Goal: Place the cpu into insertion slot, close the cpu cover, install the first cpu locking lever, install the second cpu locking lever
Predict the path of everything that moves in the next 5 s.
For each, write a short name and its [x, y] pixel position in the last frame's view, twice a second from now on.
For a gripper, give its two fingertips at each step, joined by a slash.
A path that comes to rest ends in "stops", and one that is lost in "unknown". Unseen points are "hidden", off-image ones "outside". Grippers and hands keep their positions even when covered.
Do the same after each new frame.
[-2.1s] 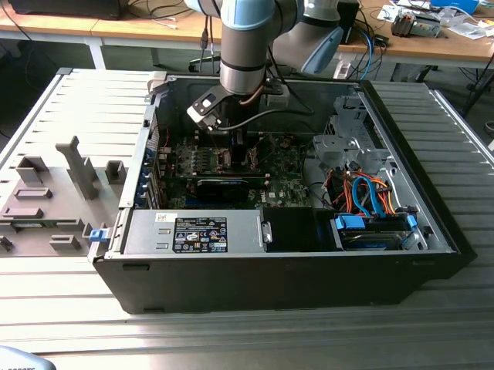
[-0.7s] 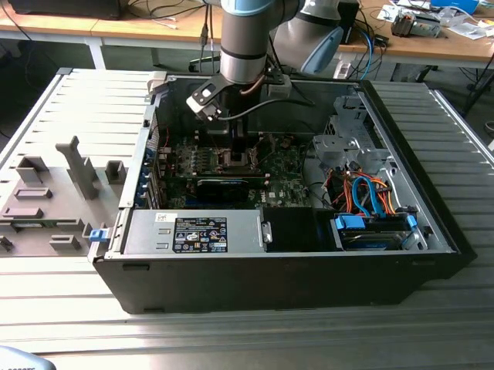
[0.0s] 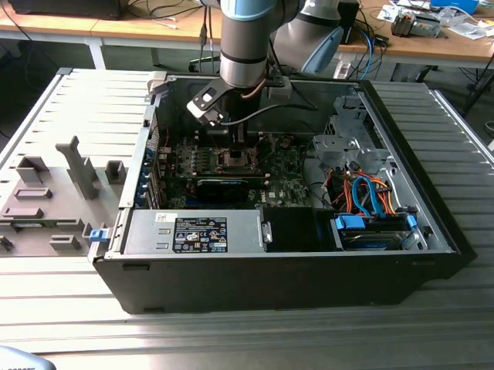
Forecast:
gripper: [235, 159]/[235, 156] [235, 159]/[235, 159] [235, 161]/[235, 161] [235, 159]/[235, 158] [236, 151]/[235, 151] [237, 146]/[236, 146] [238, 135]/[237, 135] stops

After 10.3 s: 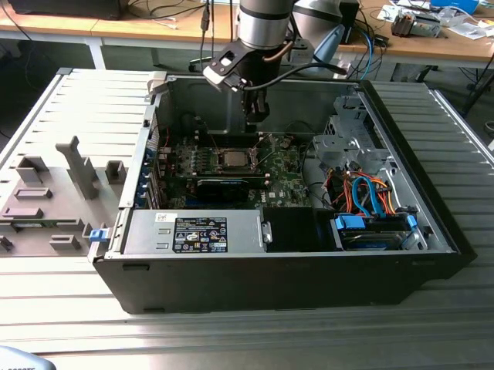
gripper: [249, 133]/[249, 132] [251, 133]/[251, 133] [252, 133]/[252, 133] [253, 133]/[253, 133] [254, 133]/[254, 132] [255, 133]/[255, 132] [256, 133]/[256, 132] [258, 133]/[258, 132] stops

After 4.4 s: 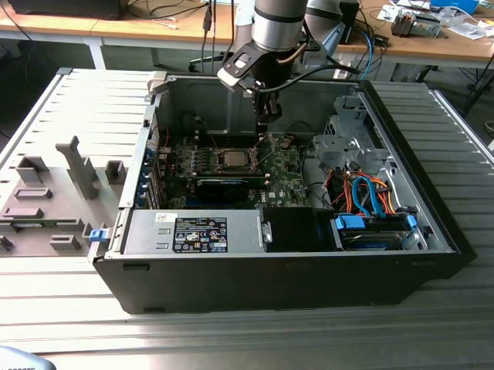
gripper: [260, 133]/[260, 132] [261, 133]/[261, 133] [263, 133]/[263, 133] [264, 133]/[264, 133] [266, 133]/[266, 133] [267, 133]/[267, 133] [268, 133]/[268, 133] [269, 133]/[269, 133] stops

